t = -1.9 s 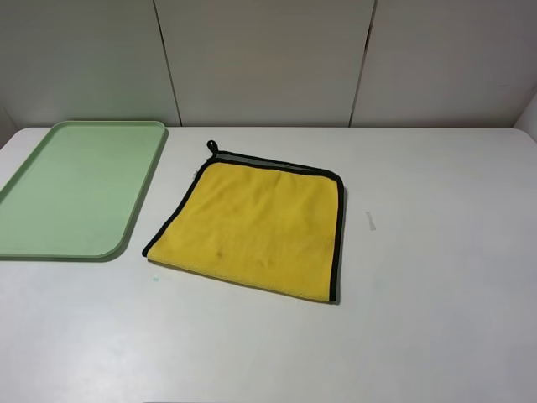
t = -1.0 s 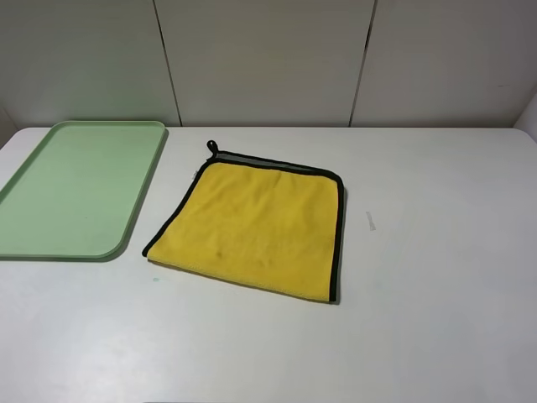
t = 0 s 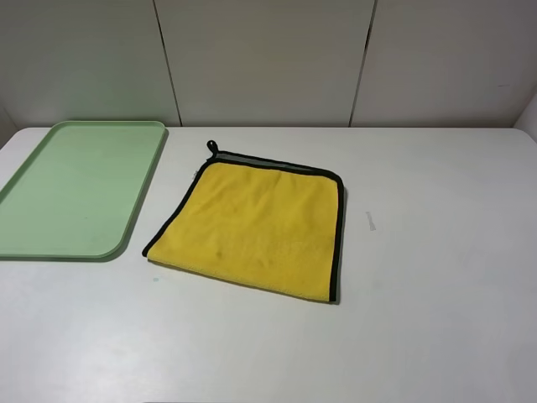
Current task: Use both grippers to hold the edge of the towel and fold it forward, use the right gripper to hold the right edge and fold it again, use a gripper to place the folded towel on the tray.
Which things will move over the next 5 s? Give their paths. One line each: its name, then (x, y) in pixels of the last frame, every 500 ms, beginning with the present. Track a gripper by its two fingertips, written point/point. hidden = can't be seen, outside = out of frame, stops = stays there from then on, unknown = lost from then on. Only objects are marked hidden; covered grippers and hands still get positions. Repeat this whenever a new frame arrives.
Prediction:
left gripper: outside outside outside outside (21, 272)/(5, 177) (35, 269)/(34, 172) (48, 254)/(49, 162) (61, 240)/(63, 152) (91, 247)/(97, 166) (122, 256)/(131, 183) (154, 264)/(166, 199)
right gripper: outside outside outside (503, 231)/(535, 174) (489, 223)/(535, 164) (478, 235)/(526, 173) (434, 231)/(471, 170) (389, 227)/(416, 166) (381, 236)/(405, 179) (373, 246)/(396, 192) (366, 255)/(387, 205)

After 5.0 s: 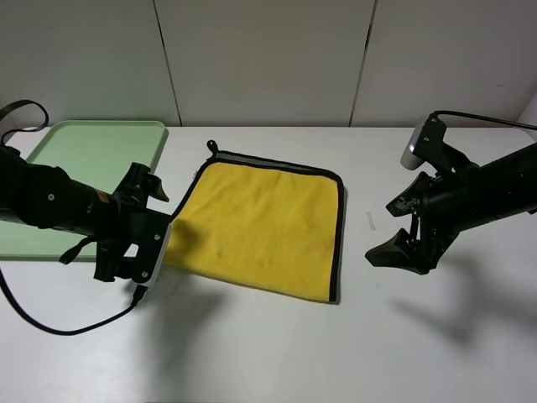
left gripper: (156, 264)/(169, 200) (159, 258)/(172, 193) (159, 256)/(173, 191) (159, 256)/(173, 191) (159, 256)/(173, 191) (159, 256)/(173, 191) (159, 256)/(172, 193) (159, 254)/(168, 212) (159, 249)/(161, 242) stops
right gripper: (365, 256)/(386, 207) (362, 259)/(381, 210) (332, 277)/(345, 214) (313, 306)/(324, 241) (318, 302)/(326, 267) (318, 301)/(326, 269) (318, 302)/(326, 274) (318, 303)/(324, 283) (318, 302)/(322, 293) (321, 288)/(325, 280) (319, 288)/(324, 279)

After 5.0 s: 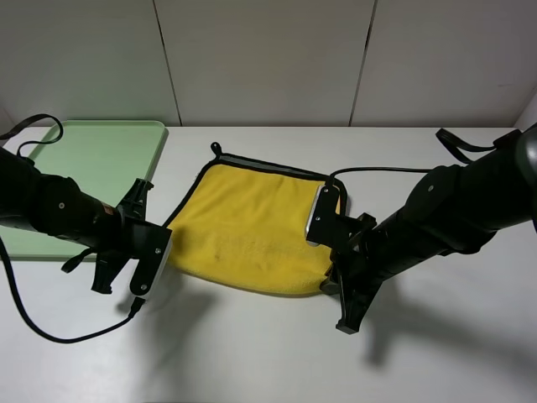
yellow towel with black trim: (257, 227) (254, 224) (247, 222) (245, 220) (246, 220) (247, 223) (249, 221) (250, 219) stops
left gripper: (160, 248)/(162, 243) (157, 232)/(158, 227) (143, 215)/(144, 209) (129, 201)/(130, 196) (129, 200)/(130, 195) (149, 202)/(150, 197) (162, 194)/(163, 189) (175, 186)/(176, 181) (180, 183)/(181, 178) (179, 187)/(181, 174) (172, 205)/(179, 162)
right gripper: (320, 288)/(324, 280) (317, 282)/(321, 274) (313, 262)/(317, 256) (322, 248)/(326, 242) (329, 240)/(333, 233) (322, 230)/(326, 224) (323, 219)/(326, 213) (323, 207)/(326, 202) (323, 199)/(326, 194) (321, 196)/(327, 190) (308, 205)/(327, 192)

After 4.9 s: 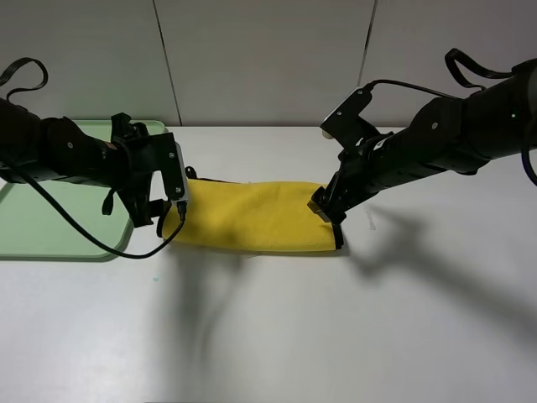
left gripper: (172, 205)/(179, 162) (172, 205)/(179, 161) (174, 203)/(177, 160) (175, 202)/(177, 160) (175, 192)/(173, 151) (175, 191)/(172, 149) stops
right gripper: (308, 205)/(327, 192) (307, 205)/(327, 192) (306, 204)/(327, 192) (303, 197)/(319, 183) (303, 167)/(322, 150) (350, 91)/(386, 74) outside outside outside outside outside

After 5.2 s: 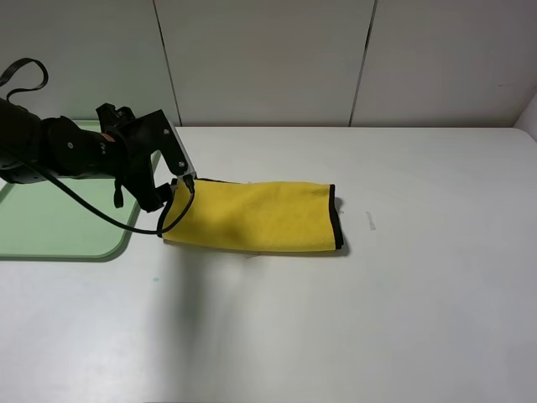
left gripper: (177, 187)/(172, 149) (186, 177)/(179, 155) (190, 182)/(186, 165) (192, 199)/(189, 178) (200, 205)/(197, 183) (202, 208)/(201, 186) (206, 199)/(201, 189) (221, 195)/(216, 190) (230, 198)/(227, 193) (227, 185)/(223, 180) (224, 170)/(221, 164)

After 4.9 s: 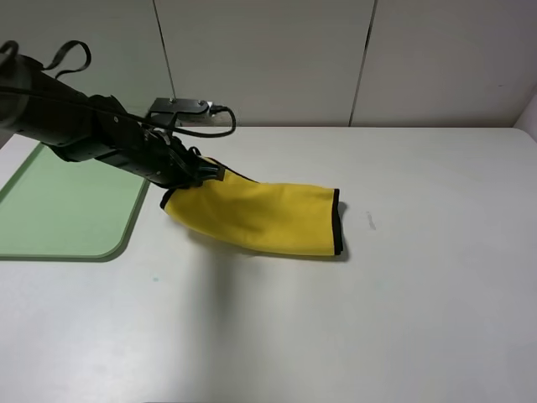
yellow towel with black trim: (256, 212) (251, 203) (262, 204) (276, 212) (281, 215) (285, 216) (289, 216) stops
left gripper: (223, 174)/(220, 169) (228, 147)/(225, 142) (265, 143)/(262, 138) (309, 167)/(305, 161) (329, 196)/(326, 190) (339, 204)/(338, 192) (341, 197)/(344, 177) (334, 193)/(339, 166) (288, 196)/(291, 168) (268, 206)/(271, 179) (270, 215)/(274, 188)

